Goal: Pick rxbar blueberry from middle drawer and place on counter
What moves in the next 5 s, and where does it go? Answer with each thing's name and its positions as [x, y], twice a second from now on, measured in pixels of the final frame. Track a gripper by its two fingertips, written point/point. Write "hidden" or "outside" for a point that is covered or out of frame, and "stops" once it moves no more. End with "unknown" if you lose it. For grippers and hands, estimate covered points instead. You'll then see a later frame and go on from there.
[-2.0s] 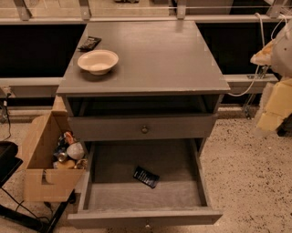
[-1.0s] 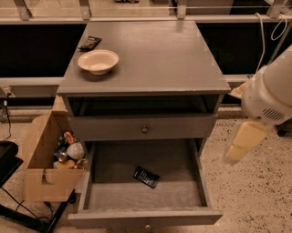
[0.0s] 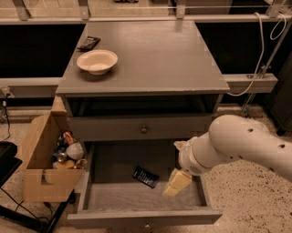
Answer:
gripper with yellow fingers: [167, 195]/[175, 144] [161, 194]/[168, 144] [155, 192]/[162, 145] [149, 192]/[157, 147] [146, 193]/[154, 152] [142, 193]/[150, 157] [142, 196]/[150, 162] [143, 195]/[151, 163] [143, 195]/[151, 164] [144, 188]/[150, 168] [146, 183]/[149, 173]

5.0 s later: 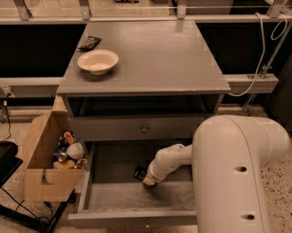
dark blue rxbar blueberry: [146, 177] [147, 175] [147, 173] [149, 165] [153, 147] [157, 113] [158, 76] [160, 70] [162, 65] stops
gripper with yellow fingers: [146, 183]/[149, 173] [146, 181]/[150, 172] [147, 180]/[150, 170] [149, 172]/[153, 161] [153, 156]/[157, 144] [155, 122]/[160, 110] [154, 84]/[161, 72] [156, 77]/[162, 66] [158, 71]/[164, 61] [159, 67]/[166, 58] [158, 69]/[165, 59]

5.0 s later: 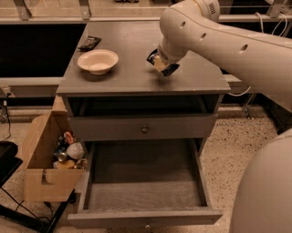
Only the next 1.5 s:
dark blue rxbar blueberry: [163, 62] [164, 71] [165, 73] [165, 73]
gripper with yellow fingers: [158, 69]/[165, 59] [150, 76]/[170, 51] [147, 68]/[172, 36] [163, 44]/[187, 9]

